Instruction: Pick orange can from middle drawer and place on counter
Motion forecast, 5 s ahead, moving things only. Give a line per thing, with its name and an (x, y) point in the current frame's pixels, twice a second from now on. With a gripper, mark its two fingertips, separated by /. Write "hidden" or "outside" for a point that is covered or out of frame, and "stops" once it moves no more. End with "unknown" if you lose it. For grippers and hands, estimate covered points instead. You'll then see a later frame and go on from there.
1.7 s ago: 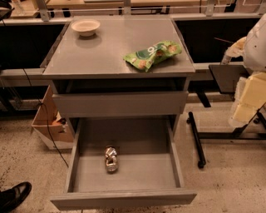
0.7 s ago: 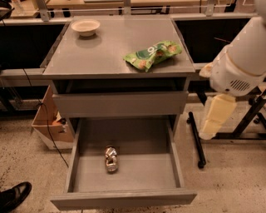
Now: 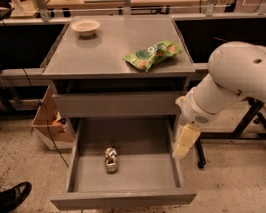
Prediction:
robot gripper: (177, 157)/(177, 102) (166, 162)/(167, 109) (157, 163)/(160, 112) (134, 162)/(140, 117) (122, 165)/(131, 122) (116, 168)/(127, 128) (111, 170)/(123, 133) (107, 171)/(120, 136) (105, 170)/(118, 138) (103, 172)/(114, 141) (102, 173)/(113, 143)

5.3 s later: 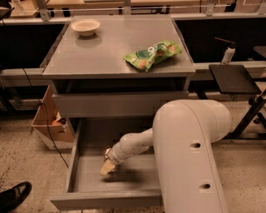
crumpled orange can: (110, 159) (114, 154) (117, 149) (121, 143) (128, 137) (134, 132) (143, 128) (149, 117) (153, 100) (154, 80) (148, 62)
robot gripper: (102, 174)/(113, 144) (107, 166)/(116, 141) (112, 158)/(120, 139) (117, 151)/(124, 135) (125, 145)/(131, 129) (132, 139)/(137, 124) (142, 134)/(145, 119) (151, 123)/(152, 107) (156, 106)/(156, 90) (157, 85)/(158, 69) (151, 67)/(153, 51)

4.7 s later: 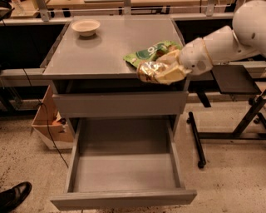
crumpled orange can: (153, 73) (145, 57) (135, 44) (119, 38) (107, 39) (97, 43) (92, 47) (91, 50) (89, 53) (88, 55) (89, 55)
robot gripper: (157, 78)/(158, 62) (148, 62)/(150, 46) (138, 49)/(140, 33) (120, 43)/(124, 28) (106, 44)/(111, 29) (96, 48)/(102, 34) (91, 51)/(96, 38) (89, 55)/(96, 39) (86, 63)/(99, 37) (95, 68)/(109, 34) (124, 70)/(137, 29)

